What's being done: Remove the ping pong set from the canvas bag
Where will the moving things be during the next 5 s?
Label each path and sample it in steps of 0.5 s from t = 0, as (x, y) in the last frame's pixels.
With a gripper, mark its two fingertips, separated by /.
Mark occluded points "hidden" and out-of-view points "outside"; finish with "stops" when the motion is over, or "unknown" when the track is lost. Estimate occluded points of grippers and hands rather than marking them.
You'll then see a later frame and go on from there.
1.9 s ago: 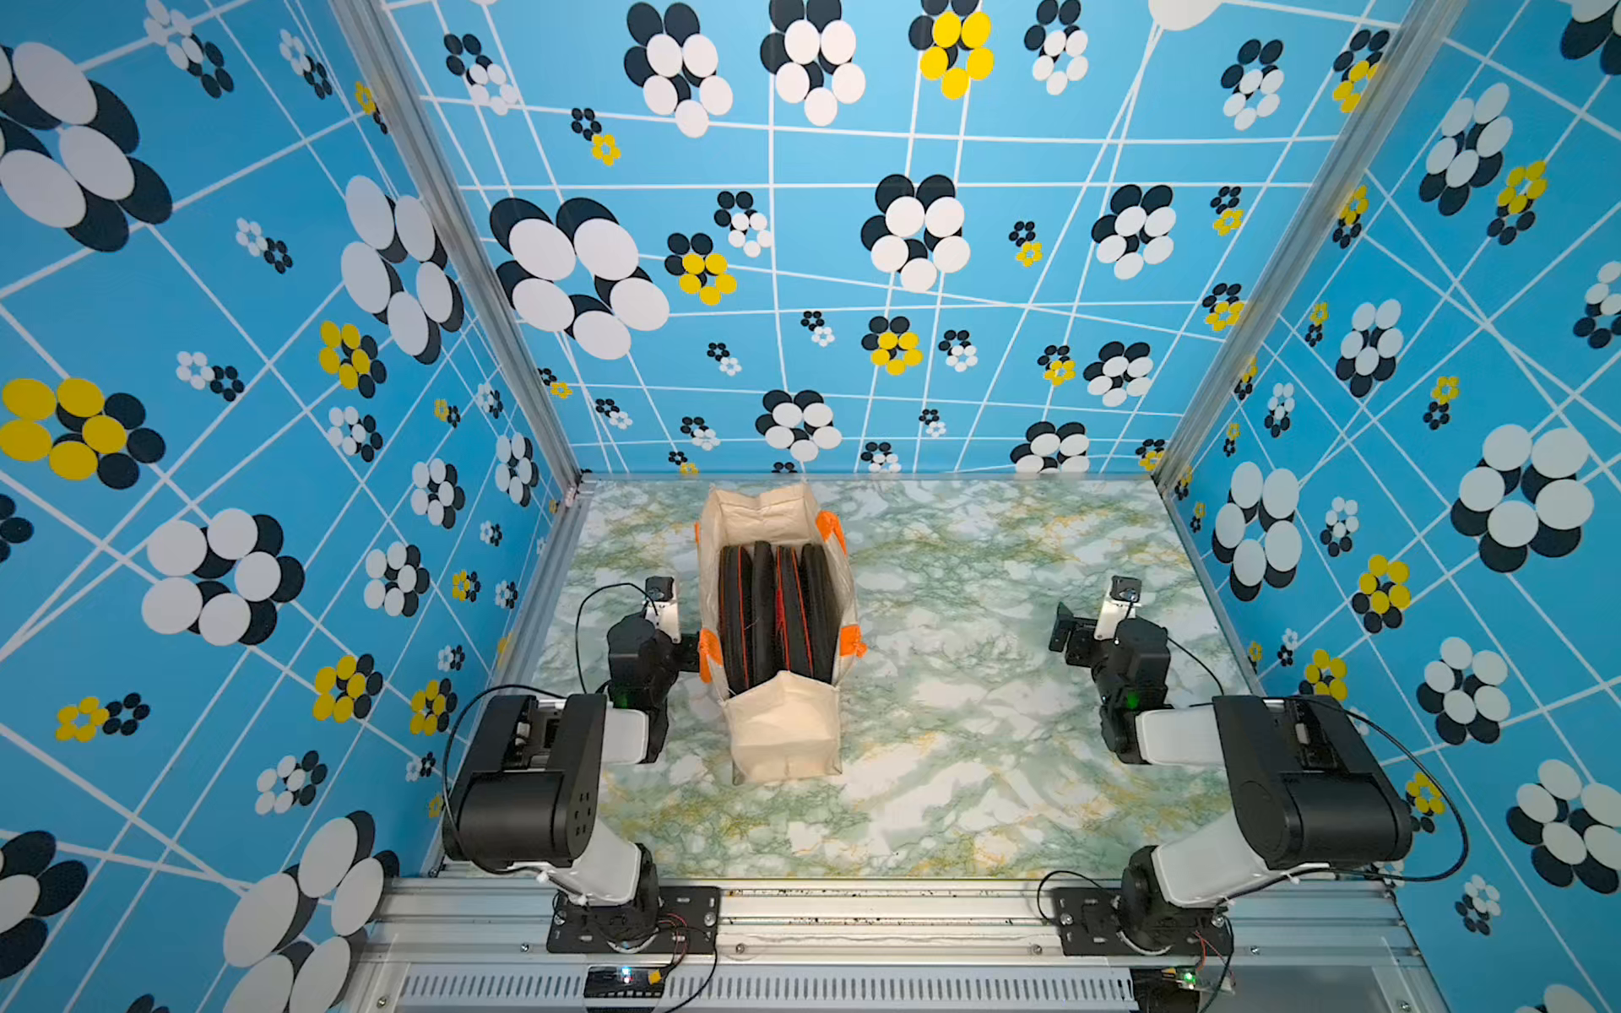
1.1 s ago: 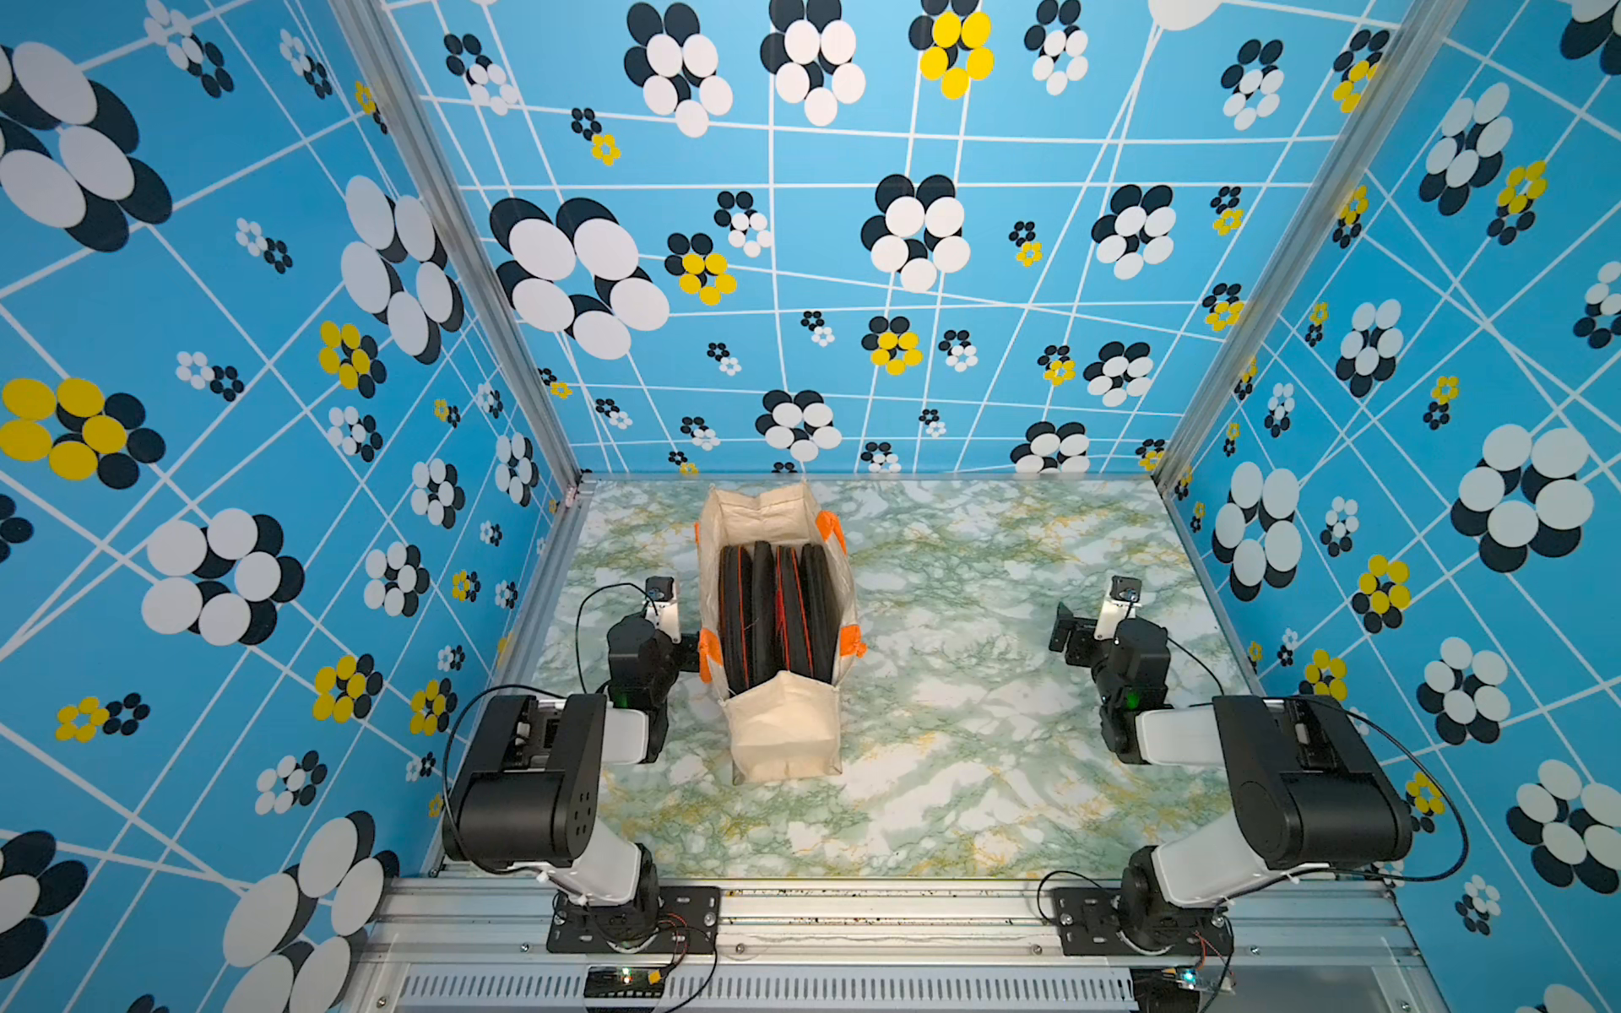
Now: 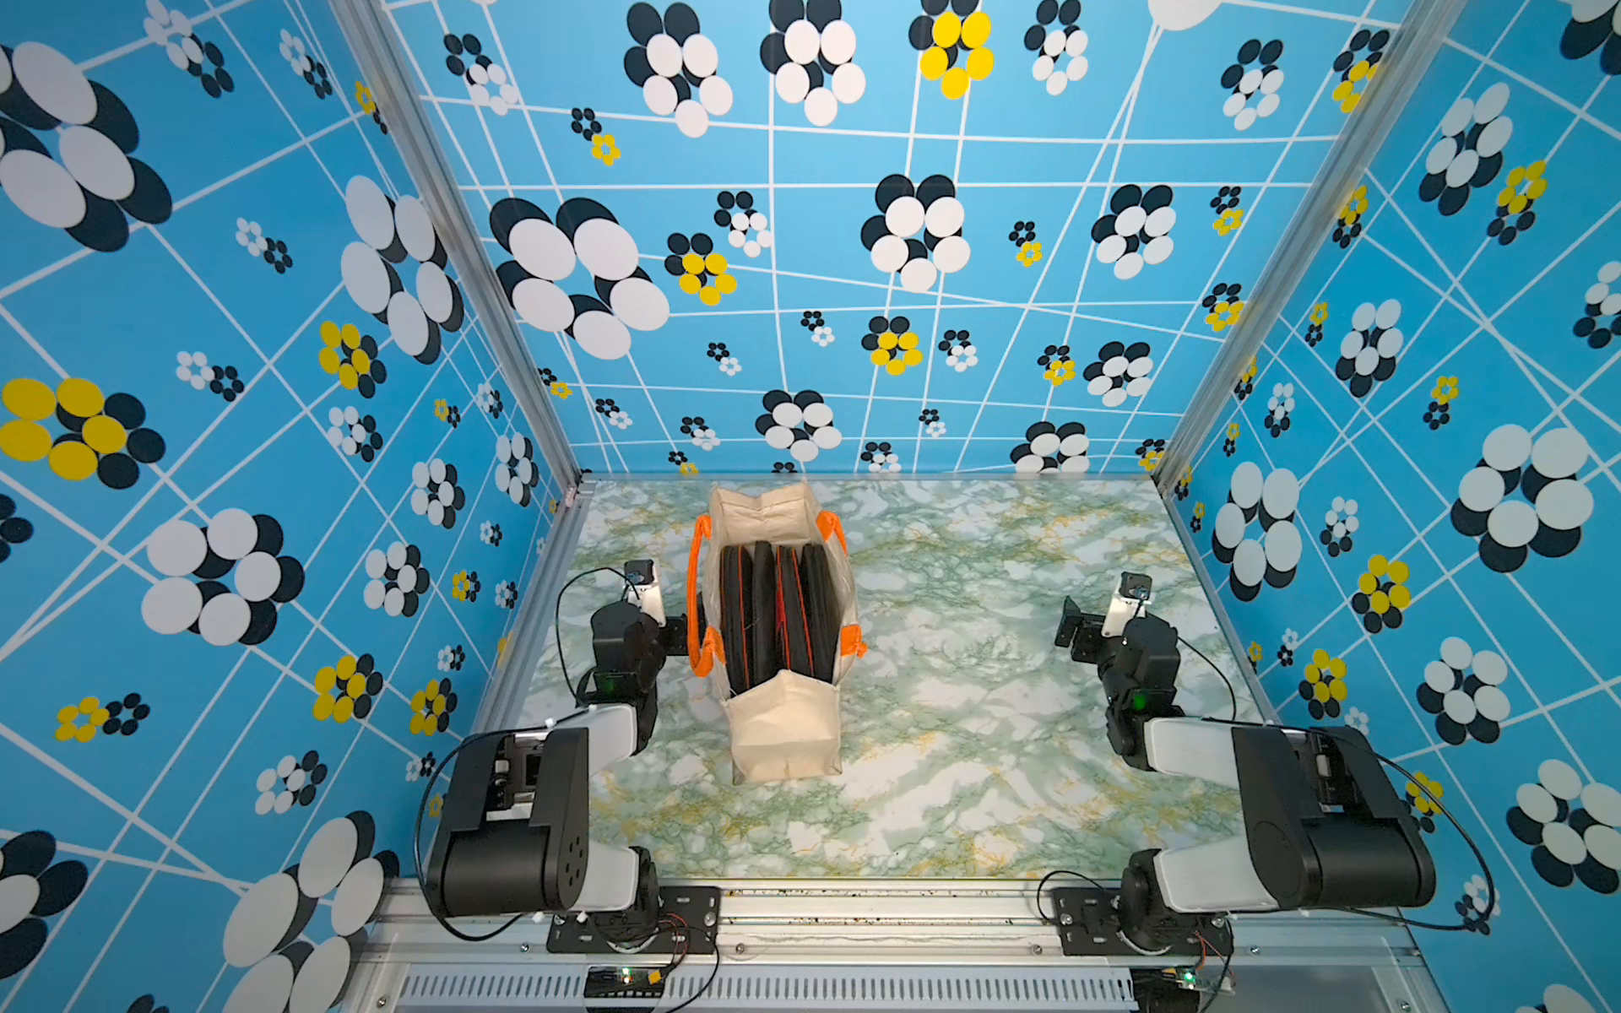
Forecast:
robot's left gripper: (645, 596)/(701, 596) (617, 575)/(677, 571) (567, 599)/(628, 585) (574, 604)/(632, 590) (586, 598)/(641, 584) (611, 592)/(665, 581) (627, 582)/(682, 577) (636, 572)/(693, 570) (647, 569)/(704, 570) (653, 569)/(709, 572) (663, 569)/(717, 574)
robot's right gripper: (1068, 601)/(1131, 609) (1097, 569)/(1164, 588) (1117, 577)/(1182, 607) (1103, 576)/(1168, 606) (1095, 549)/(1159, 580) (1082, 556)/(1147, 585) (1050, 556)/(1116, 577) (1010, 553)/(1079, 565) (964, 556)/(1033, 559) (901, 562)/(967, 554) (848, 557)/(909, 542)

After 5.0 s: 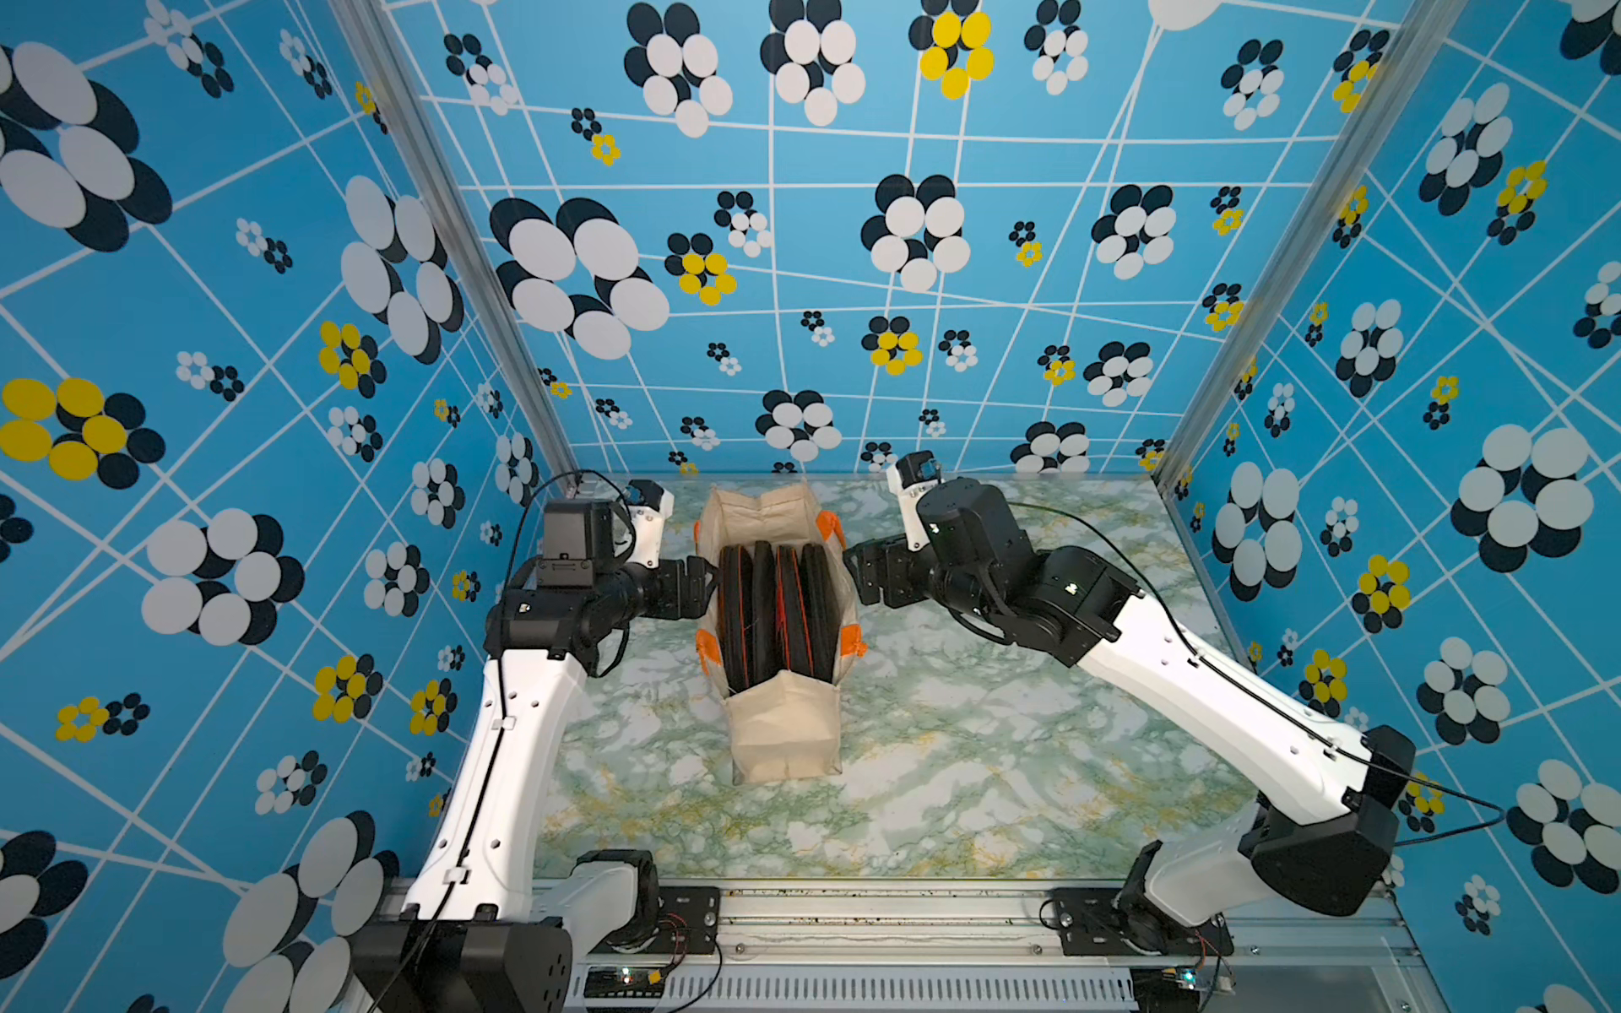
robot's left gripper: (664, 570)/(718, 575) (682, 585)/(717, 587) (703, 589)/(704, 589) (703, 589)/(704, 589) (706, 587)/(707, 587) (707, 587)/(709, 587) (708, 587)/(710, 587) (712, 586)/(713, 586) stops
robot's right gripper: (845, 557)/(906, 541) (789, 569)/(844, 546) (746, 580)/(799, 555) (720, 581)/(769, 557) (727, 579)/(770, 559) (730, 577)/(771, 560) (720, 585)/(756, 571) (737, 579)/(769, 570) (744, 580)/(773, 573) (749, 590)/(776, 583) (758, 599)/(778, 594)

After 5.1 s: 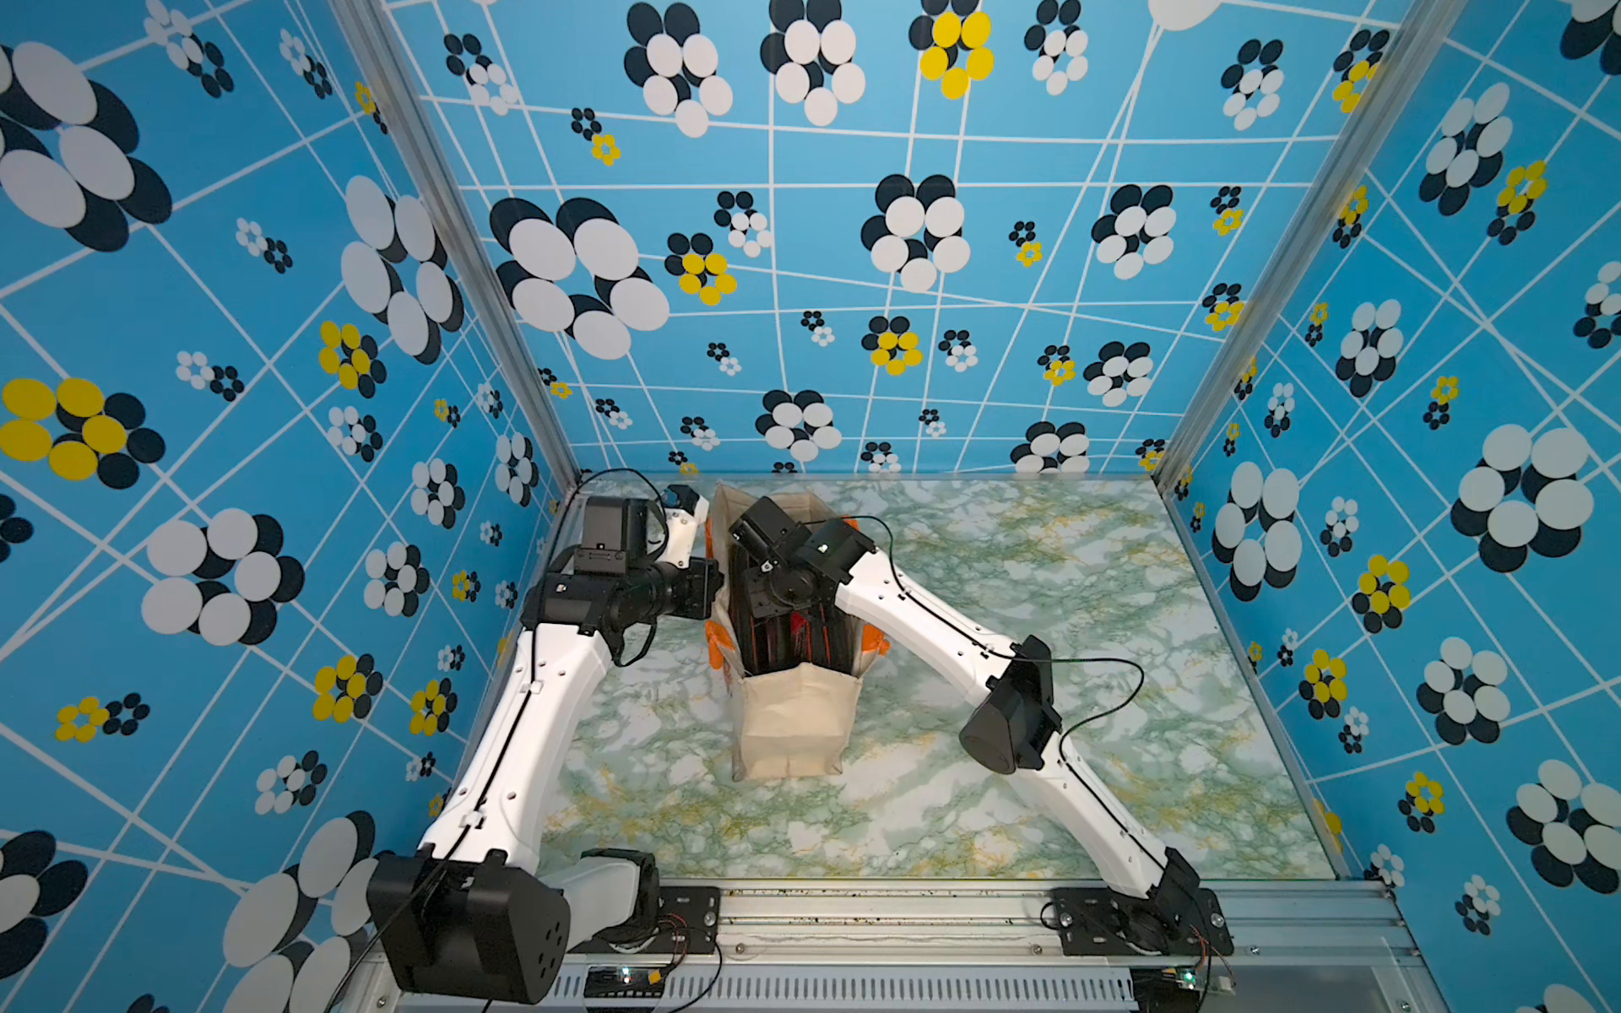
ping pong set in blue case: (773, 610) (775, 608) (773, 599) (776, 586) (787, 557) (805, 509) (824, 470) (875, 439) (955, 419) (968, 463) (959, 496)
robot's right gripper: (762, 599)/(778, 595) (776, 597)/(778, 597) (776, 591)/(778, 591) (779, 536)/(781, 536) (788, 511)/(790, 510) (807, 463)/(809, 462) (826, 428)/(829, 428) (884, 391)/(886, 391) (977, 376)/(980, 377) (989, 445)/(991, 445) (976, 454)/(978, 455)

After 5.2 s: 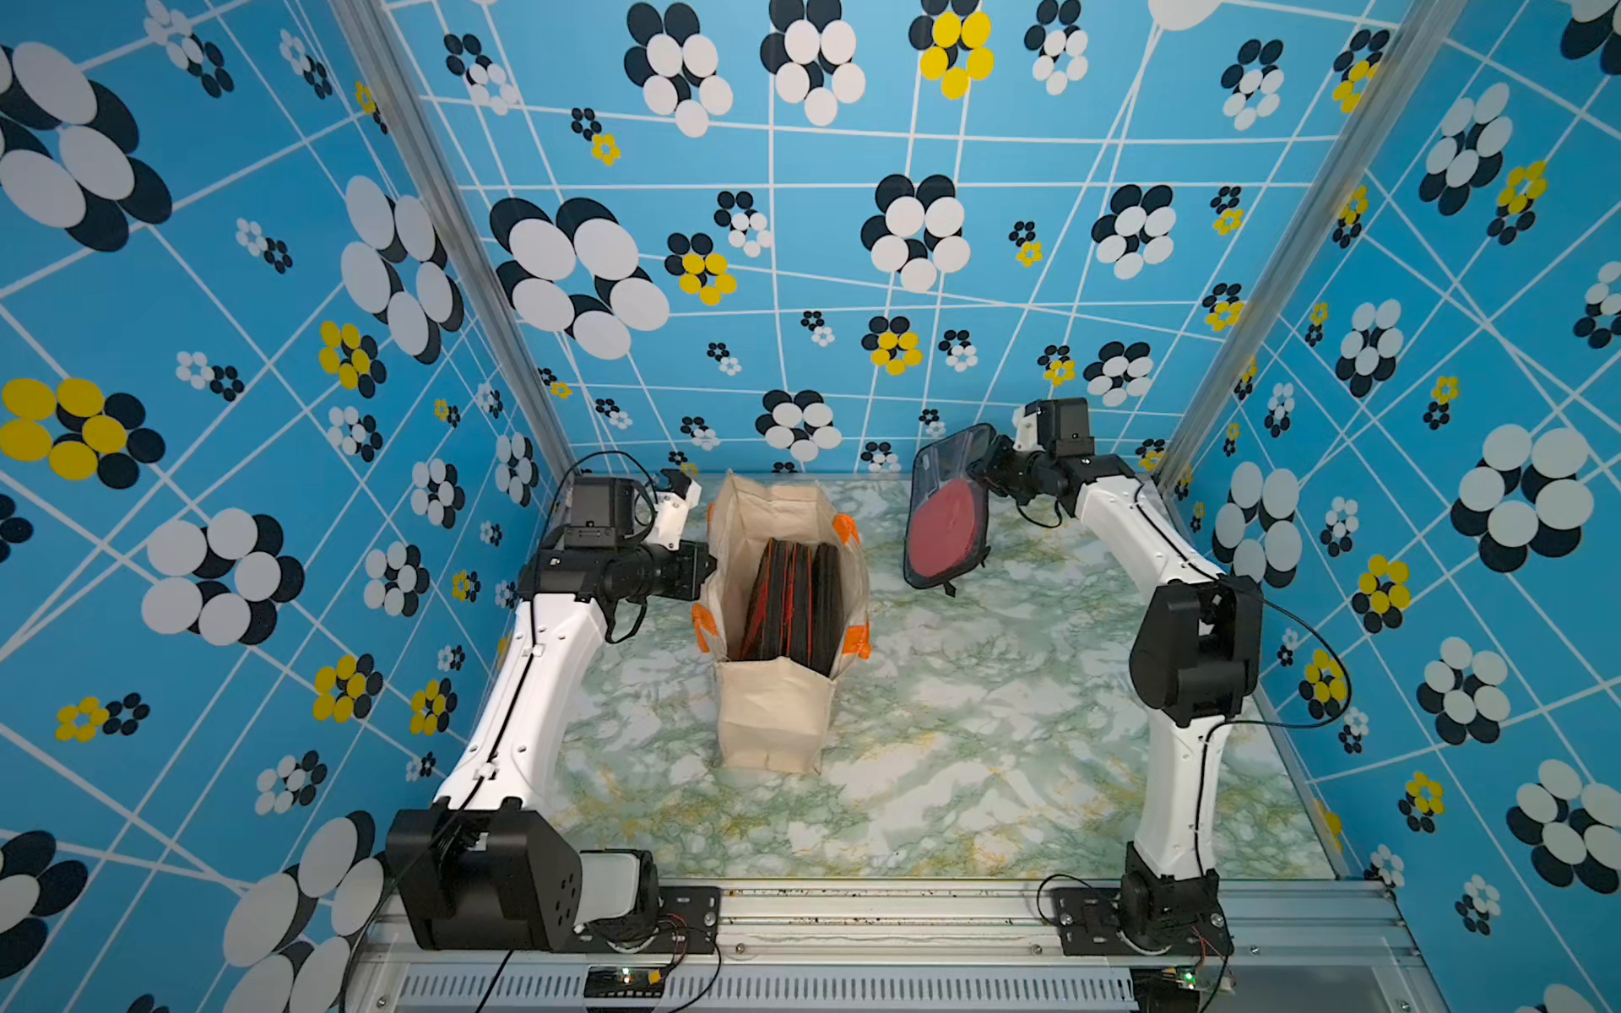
ping pong set in blue case: (950, 506) (926, 525) (925, 533) stops
robot's right gripper: (968, 466)/(969, 467) (949, 489)/(950, 490) (950, 498)/(953, 503) (950, 485)/(961, 506) (957, 483)/(981, 516) (945, 456)/(983, 485) (876, 454)/(922, 471) (825, 474)/(873, 480) (780, 527)/(806, 526) (756, 563)/(789, 561) (755, 579)/(790, 577)

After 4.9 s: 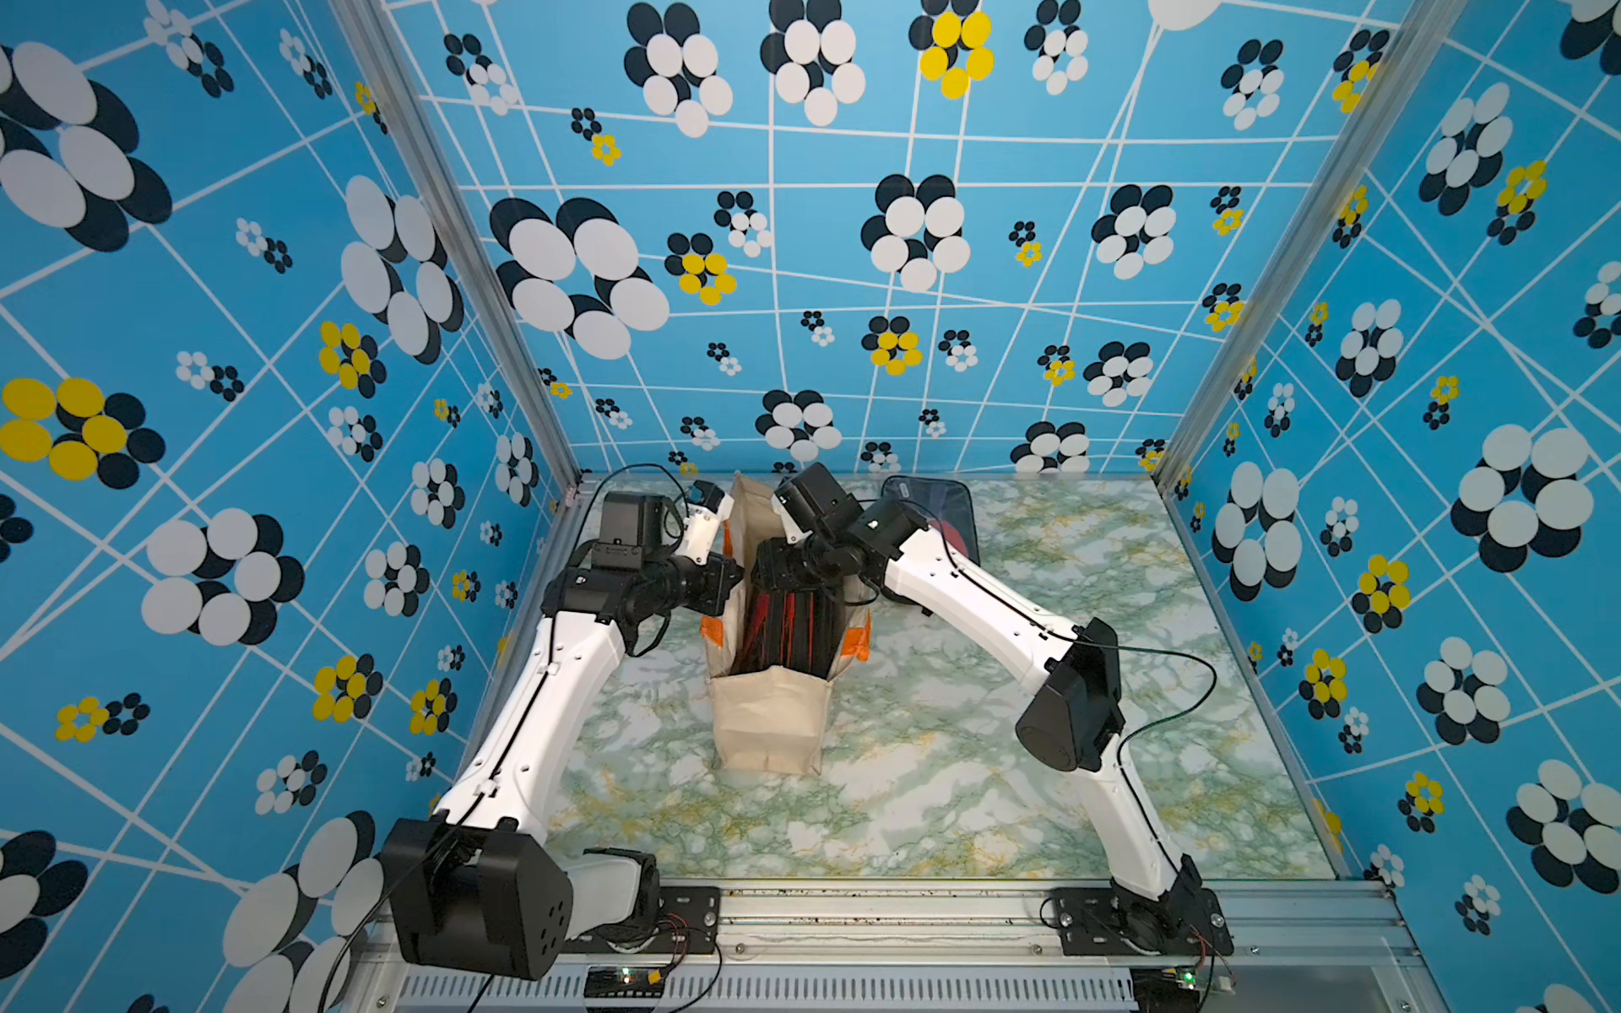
ping pong set in red case: (762, 608) (762, 608) (762, 608) (763, 606) (768, 596) (770, 587) (780, 566) (793, 539) (837, 474) (937, 444) (1029, 453)
robot's right gripper: (753, 578)/(788, 577) (761, 578)/(799, 575) (757, 584)/(794, 581) (755, 610)/(782, 606) (760, 610)/(774, 609) (764, 591)/(779, 589) (773, 543)/(789, 541) (787, 514)/(804, 512) (840, 446)/(857, 446) (951, 414)/(968, 417) (1046, 424)/(1062, 430)

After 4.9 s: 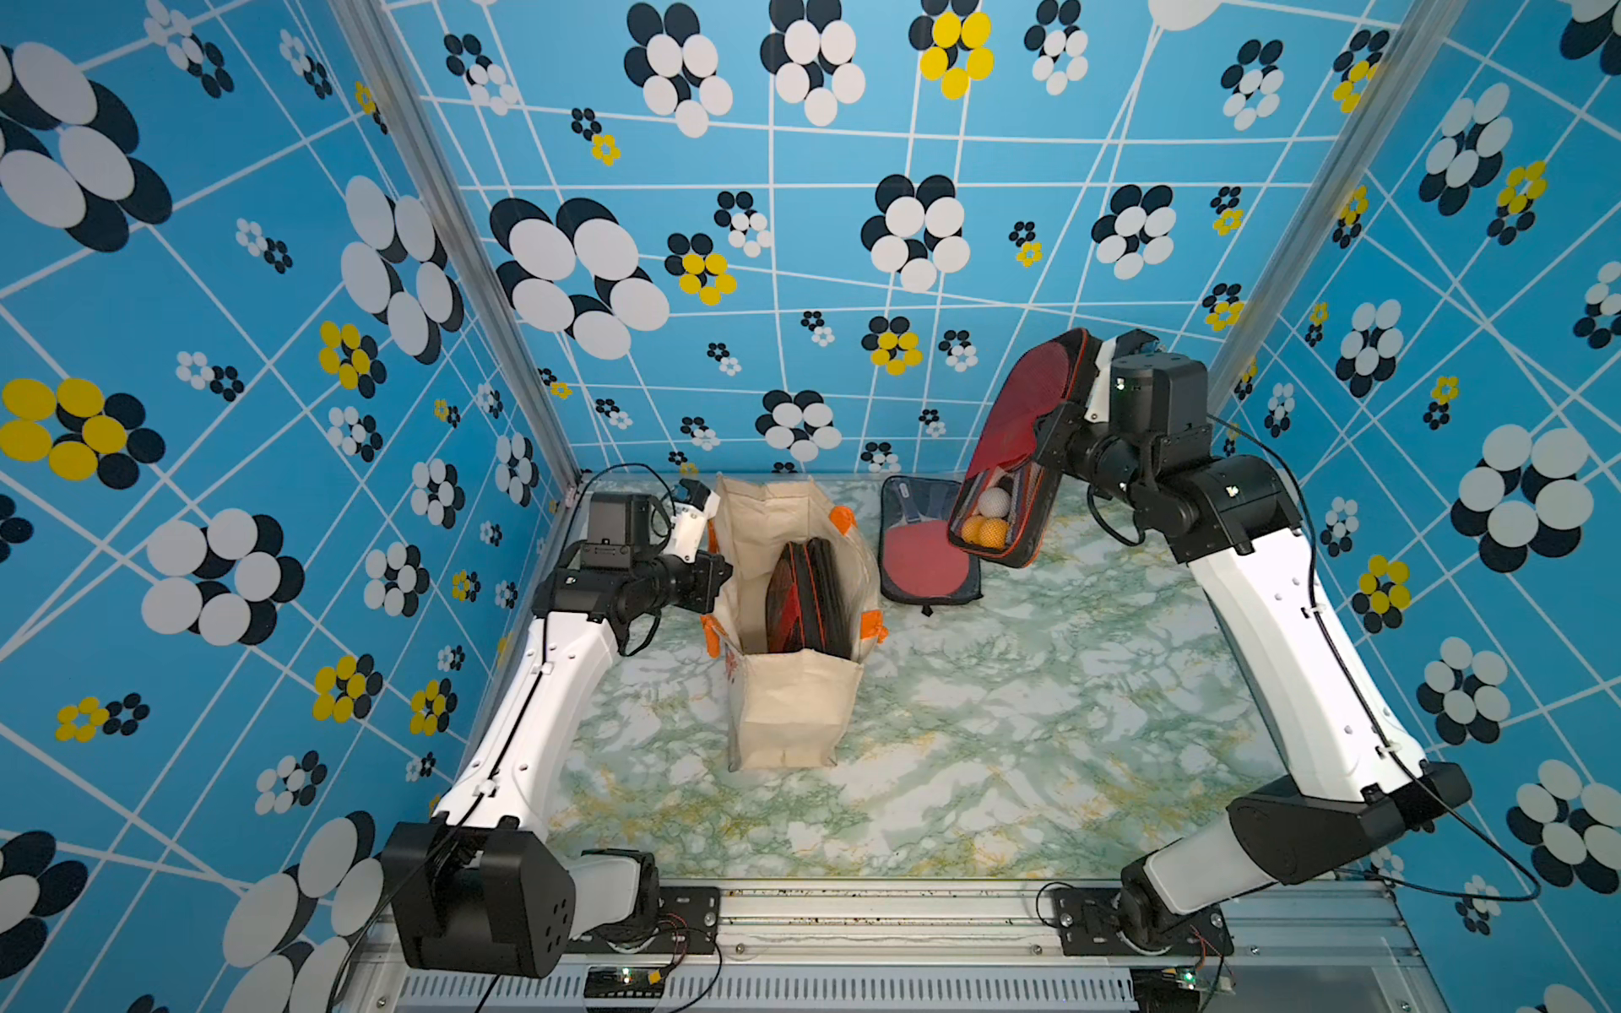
ping pong set in red case: (1023, 448) (1056, 486) (1053, 520) (1045, 532) (1031, 522) (1032, 533) stops
robot's right gripper: (1037, 421)/(1053, 427) (1082, 458)/(1095, 466) (1076, 493)/(1086, 502) (1070, 512)/(1079, 519) (1047, 495)/(1056, 502) (1051, 510)/(1069, 526) (1063, 513)/(1086, 536) (1070, 505)/(1096, 529) (1044, 484)/(1074, 505) (1009, 481)/(1043, 498) (946, 467)/(985, 477)

